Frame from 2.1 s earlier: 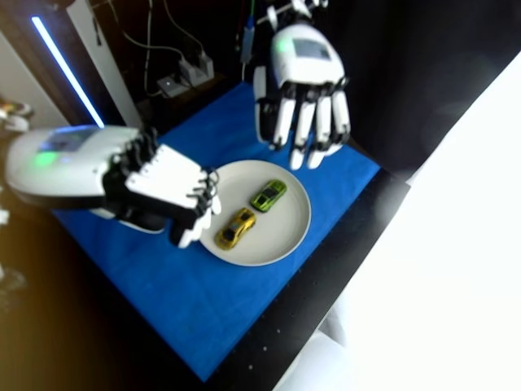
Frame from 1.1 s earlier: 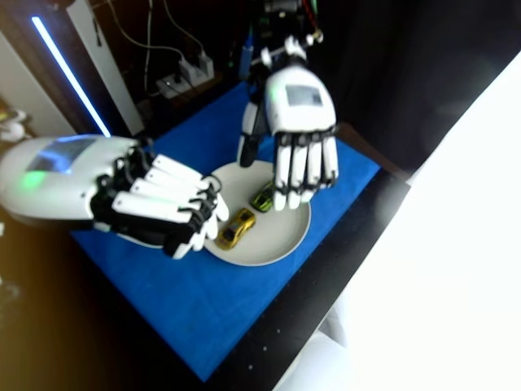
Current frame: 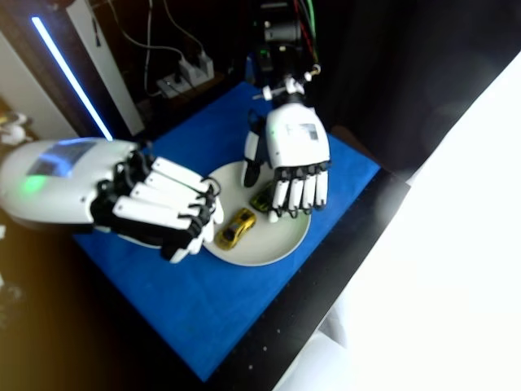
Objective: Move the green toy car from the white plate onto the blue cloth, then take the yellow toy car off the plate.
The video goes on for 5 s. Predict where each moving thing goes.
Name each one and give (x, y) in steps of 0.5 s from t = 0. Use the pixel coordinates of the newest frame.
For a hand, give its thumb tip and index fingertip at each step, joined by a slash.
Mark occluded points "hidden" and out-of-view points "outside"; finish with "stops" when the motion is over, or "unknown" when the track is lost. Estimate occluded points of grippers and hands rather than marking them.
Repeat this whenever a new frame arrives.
green toy car: (269, 195) (269, 195) (265, 191) (257, 173) (244, 143) (229, 129) (224, 130) (221, 130) stops
left robot hand: (167, 244)/(220, 221) (166, 242)/(224, 220) (167, 240)/(221, 218) (164, 239)/(214, 218) (160, 239)/(213, 220) (159, 239)/(216, 224) (159, 239)/(214, 227) (160, 238)/(215, 225) (168, 232)/(219, 221) (189, 223)/(239, 213) (217, 213)/(268, 204)
right robot hand: (248, 184)/(273, 220) (249, 186)/(271, 219) (251, 187)/(267, 207) (245, 172)/(260, 188) (236, 141)/(247, 150) (216, 121)/(226, 132) (204, 118)/(220, 139) (199, 109)/(225, 141) (218, 96)/(252, 120) (235, 89)/(274, 104) (243, 87)/(282, 99)

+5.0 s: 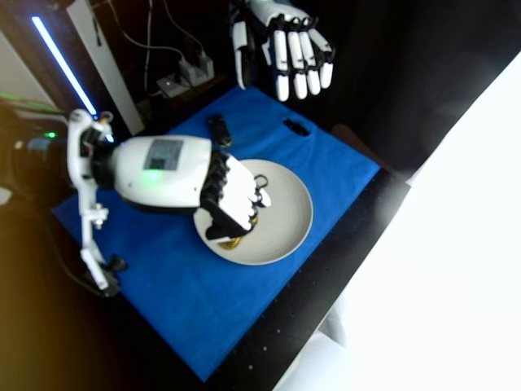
yellow toy car: (238, 227) (238, 227) (238, 227) (238, 228) (238, 229) (238, 230) (238, 232) (239, 234) (215, 216) (186, 194) (151, 179)
left robot hand: (217, 213)/(268, 204) (222, 222)/(267, 217) (230, 222)/(268, 217) (230, 224)/(264, 221) (230, 227)/(259, 225) (231, 227)/(255, 228) (231, 228)/(253, 229) (231, 228)/(251, 230) (193, 213)/(230, 206) (153, 194)/(205, 180) (126, 182)/(166, 166)

